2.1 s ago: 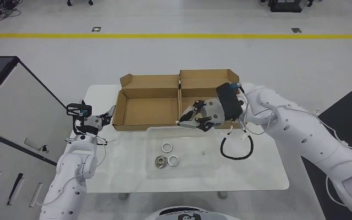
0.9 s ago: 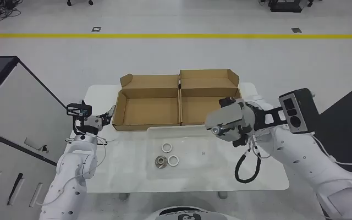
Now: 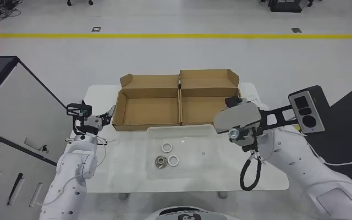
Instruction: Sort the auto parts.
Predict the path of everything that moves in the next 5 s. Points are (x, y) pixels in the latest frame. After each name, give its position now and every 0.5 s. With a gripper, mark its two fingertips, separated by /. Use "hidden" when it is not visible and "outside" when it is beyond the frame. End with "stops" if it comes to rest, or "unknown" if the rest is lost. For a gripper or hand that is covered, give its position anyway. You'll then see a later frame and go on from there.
small silver bolt: (234, 134) (197, 140) (240, 145) (239, 134) (203, 132) (217, 127) (224, 126) (224, 126) (225, 126) (240, 140) (251, 143)
robot's right gripper: (232, 126)/(232, 125) (197, 134)/(197, 133) (238, 136)/(238, 135) (247, 126)/(247, 125) (195, 127)/(195, 126) (216, 119)/(216, 118) (222, 119)/(222, 118) (222, 119)/(222, 118) (222, 119)/(222, 118) (238, 134)/(237, 133) (251, 144)/(251, 143)

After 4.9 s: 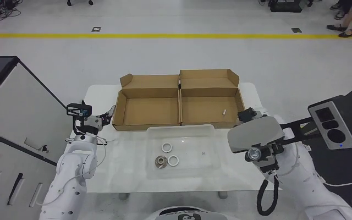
small silver bolt: (254, 154) (246, 102) (259, 69) (254, 67) (243, 59) (221, 69) (213, 82) hidden hidden hidden hidden
robot's right gripper: (251, 145)/(251, 143) (250, 93)/(249, 92) (256, 67)/(256, 67) (255, 67)/(255, 67) (245, 56)/(245, 56) (222, 68)/(222, 68) (213, 80)/(213, 80) (213, 95)/(213, 95) (213, 107)/(214, 107) (214, 113)/(214, 113) (214, 113)/(215, 112)

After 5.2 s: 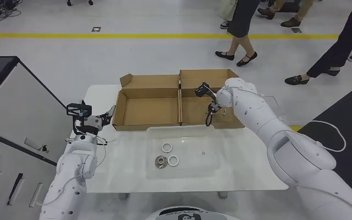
robot's right gripper: (207, 114)/(217, 105) (198, 104)/(212, 83) (204, 112)/(209, 82) (199, 128)/(200, 95) (197, 141)/(194, 107) (200, 144)/(198, 111) (197, 150)/(194, 116) (198, 163)/(194, 129) (199, 165)/(198, 135) (202, 159)/(202, 145) (204, 158)/(204, 146)

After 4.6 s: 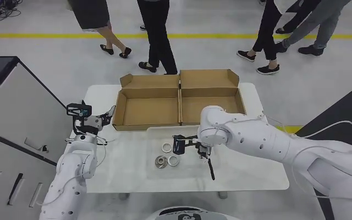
robot's right gripper: (202, 159)/(203, 146) (204, 157)/(204, 146) (203, 156)/(204, 145) (202, 156)/(203, 146) (202, 155)/(203, 146) (202, 150)/(202, 149) (198, 147)/(198, 147) (185, 140)/(185, 139) (179, 126)/(179, 126) (184, 122)/(184, 122) (181, 124)/(181, 123)

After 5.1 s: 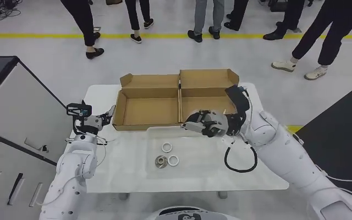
small silver nut: (183, 126) (209, 127) (225, 143) (234, 139) (266, 132) (259, 133) (227, 130) (248, 136) (270, 141) (283, 145) (276, 133)
robot's right gripper: (182, 122)/(182, 122) (208, 120)/(208, 120) (223, 134)/(222, 134) (229, 130)/(228, 130) (264, 124)/(263, 123) (254, 123)/(253, 123) (217, 122)/(216, 121) (244, 120)/(243, 119) (266, 139)/(265, 138) (277, 135)/(276, 134) (277, 135)/(276, 135)

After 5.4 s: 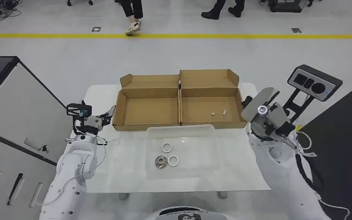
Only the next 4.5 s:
small silver nut: (263, 110) (232, 85) (210, 82) (203, 96) (203, 104) (204, 108) (206, 108) (204, 110) (204, 114) (204, 116)
robot's right gripper: (260, 104)/(259, 103) (234, 79)/(234, 79) (208, 80)/(208, 80) (206, 94)/(206, 93) (204, 103)/(204, 103) (205, 108)/(205, 108) (207, 107)/(207, 107) (206, 109)/(206, 109) (206, 113)/(206, 112) (203, 118)/(208, 111)

